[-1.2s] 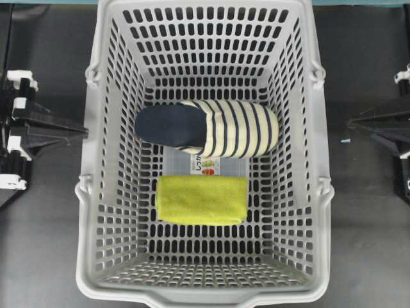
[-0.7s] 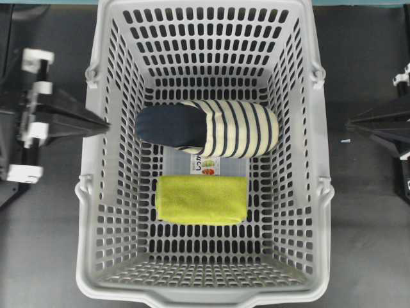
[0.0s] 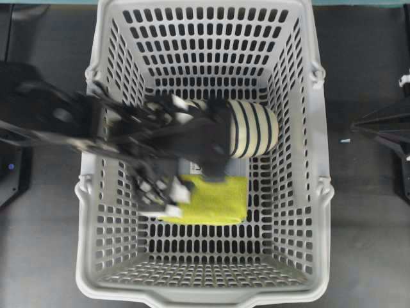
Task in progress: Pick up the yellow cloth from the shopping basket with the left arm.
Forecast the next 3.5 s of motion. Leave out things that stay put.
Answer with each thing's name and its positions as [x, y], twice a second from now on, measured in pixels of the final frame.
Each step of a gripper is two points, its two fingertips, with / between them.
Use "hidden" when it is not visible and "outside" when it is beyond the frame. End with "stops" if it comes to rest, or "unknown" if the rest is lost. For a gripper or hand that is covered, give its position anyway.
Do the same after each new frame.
yellow cloth: [202, 200] [204, 203] [206, 205] [191, 196] [188, 180] [195, 170] [193, 162] [192, 154]
clear plastic food container: [206, 176] [206, 178] [206, 180] [194, 181] [190, 184] stops
left gripper: [201, 145]/[190, 197] [203, 166]/[197, 202] [205, 188]/[203, 206] [193, 184]/[192, 196] [191, 165]/[189, 176] [194, 154]/[192, 166] [193, 144]/[190, 157] [191, 135]/[188, 147]
right gripper: [352, 123]/[352, 127] [352, 123]/[352, 127] [352, 124]/[352, 128] [352, 124]/[352, 128] [355, 122]/[355, 126] [358, 121]/[358, 125] stops

